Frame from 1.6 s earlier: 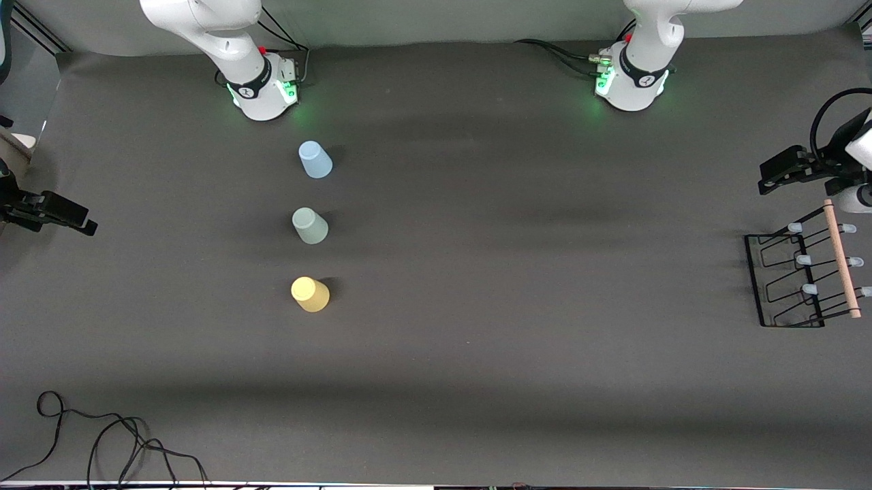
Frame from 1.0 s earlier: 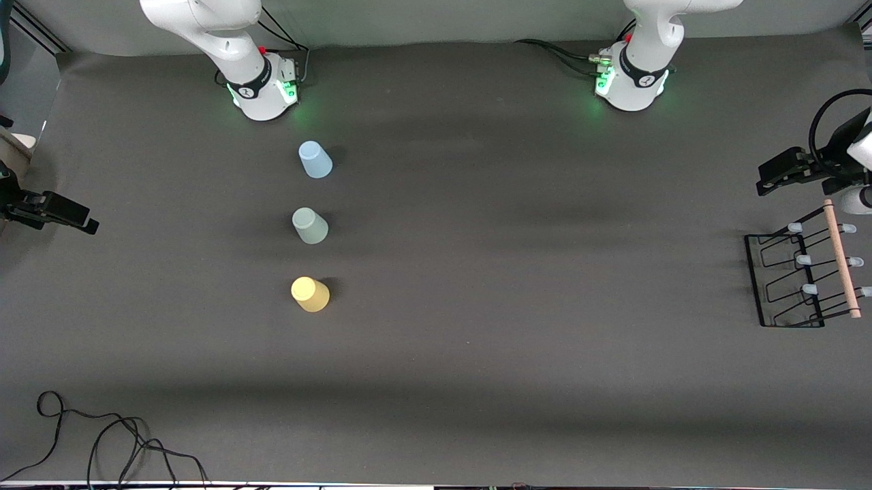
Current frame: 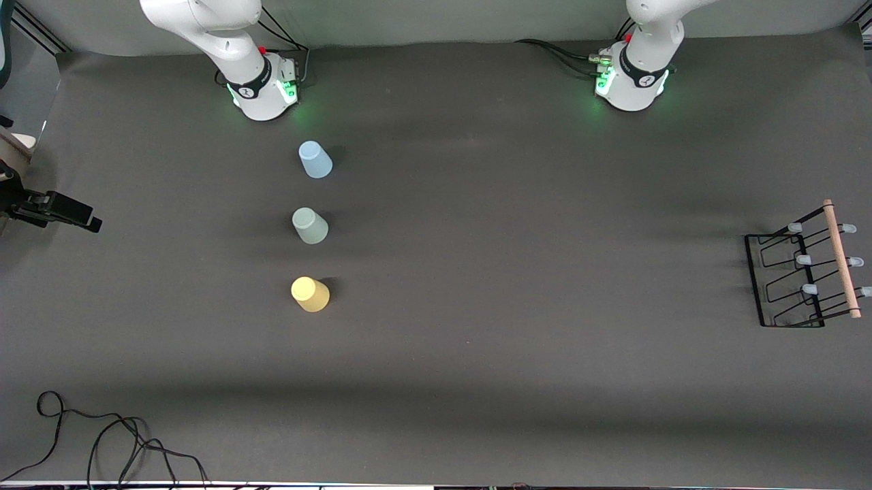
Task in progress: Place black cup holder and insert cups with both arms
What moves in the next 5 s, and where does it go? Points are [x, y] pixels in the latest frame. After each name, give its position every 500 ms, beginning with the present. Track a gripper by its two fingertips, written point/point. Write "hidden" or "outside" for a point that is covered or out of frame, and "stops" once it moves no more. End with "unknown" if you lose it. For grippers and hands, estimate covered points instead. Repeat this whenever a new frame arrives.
black wire cup holder with wooden handle: [805, 270] [805, 270] [805, 270] [805, 270] [805, 270] [809, 270] [834, 279] [758, 285] [633, 288] [532, 273] [447, 260]
robot's left gripper: outside outside [828, 242]/outside [816, 250]/[857, 251] [824, 253]/[850, 254] [833, 254]/[841, 255] [871, 259]/outside [798, 276]/[806, 277] [646, 272]/[654, 272] [528, 249]/[535, 249] [444, 241]/[451, 241]

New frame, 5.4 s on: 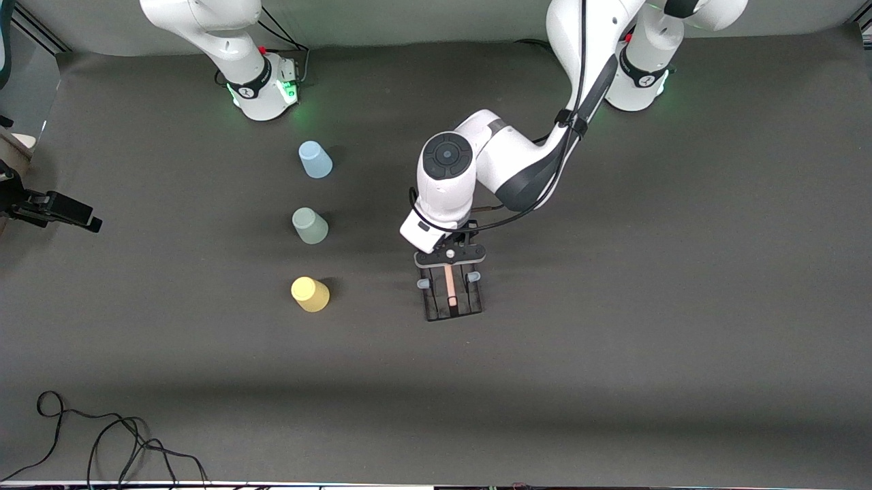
robot's left gripper: [440, 246]/[447, 245] [432, 247]/[453, 244] [434, 239]/[479, 235] [590, 225]/[647, 230] [701, 219]/[756, 222] [724, 223]/[781, 223] [728, 222]/[786, 222] [744, 220]/[804, 220] [740, 196]/[799, 196] stops
robot's right gripper: [49, 222]/[98, 227] [49, 222]/[98, 227] [49, 222]/[98, 227] [70, 221]/[117, 225] [169, 230]/[213, 239] [246, 228]/[284, 237] [266, 219]/[301, 227] [276, 223]/[309, 229] [280, 223]/[313, 229] [288, 225]/[309, 229] [288, 225]/[309, 230]

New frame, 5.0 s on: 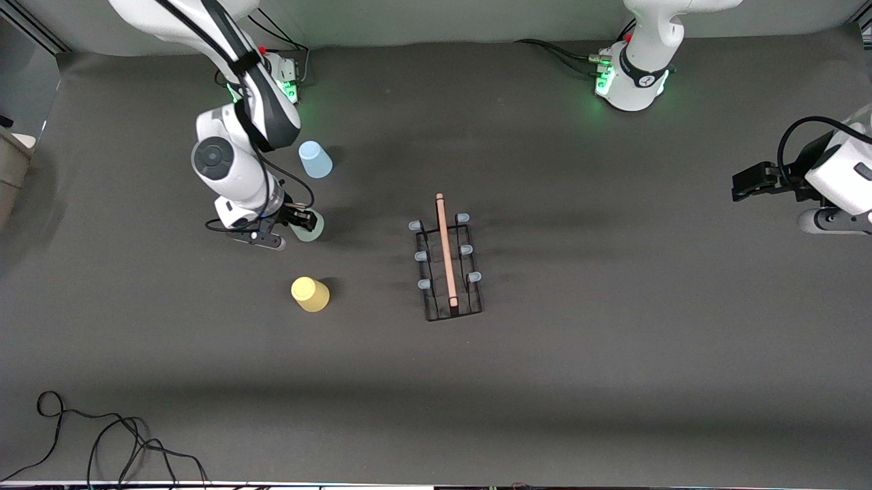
pale green cup: [307, 223] [341, 222] [373, 221] [396, 224] [415, 227] stops
yellow cup: [311, 294] [311, 294] [311, 294] [311, 294] [311, 294] [311, 294] [311, 294] [311, 294] [311, 294] [311, 292] [329, 282]
robot's right gripper: [287, 223]/[309, 228] [295, 213]/[318, 221] [359, 222]/[381, 234] [391, 224]/[413, 237] [395, 224]/[422, 238] [356, 235]/[391, 252] [269, 277]/[307, 287] [276, 290]/[309, 299] [285, 289]/[317, 298] [296, 290]/[320, 295] [302, 275]/[326, 286]

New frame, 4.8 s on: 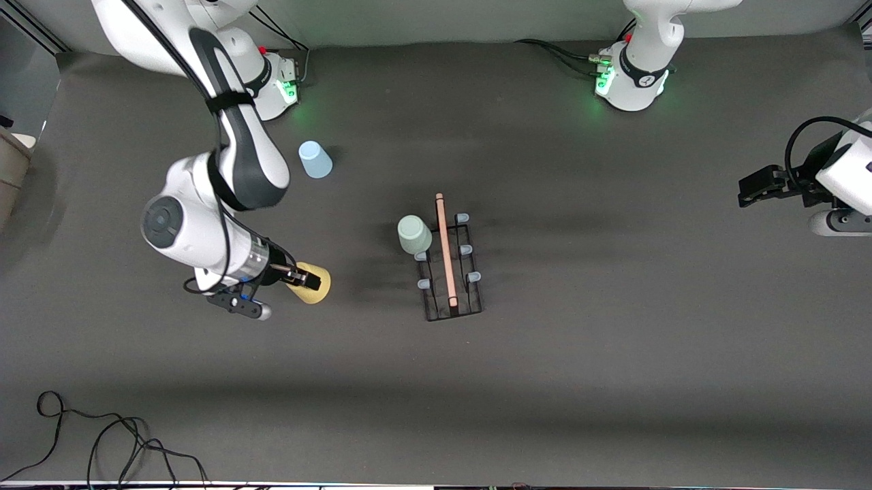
yellow cup: [309, 283] [369, 279] [403, 285] [423, 289] stops
robot's right gripper: [293, 278]/[317, 286] [354, 271]/[376, 287] [397, 274]/[418, 292] [408, 279]/[430, 296] [373, 271]/[407, 293] [238, 238]/[281, 255] [90, 203]/[141, 212] [65, 213]/[117, 222] [78, 238]/[129, 244] [75, 231]/[125, 237] [70, 232]/[118, 237]

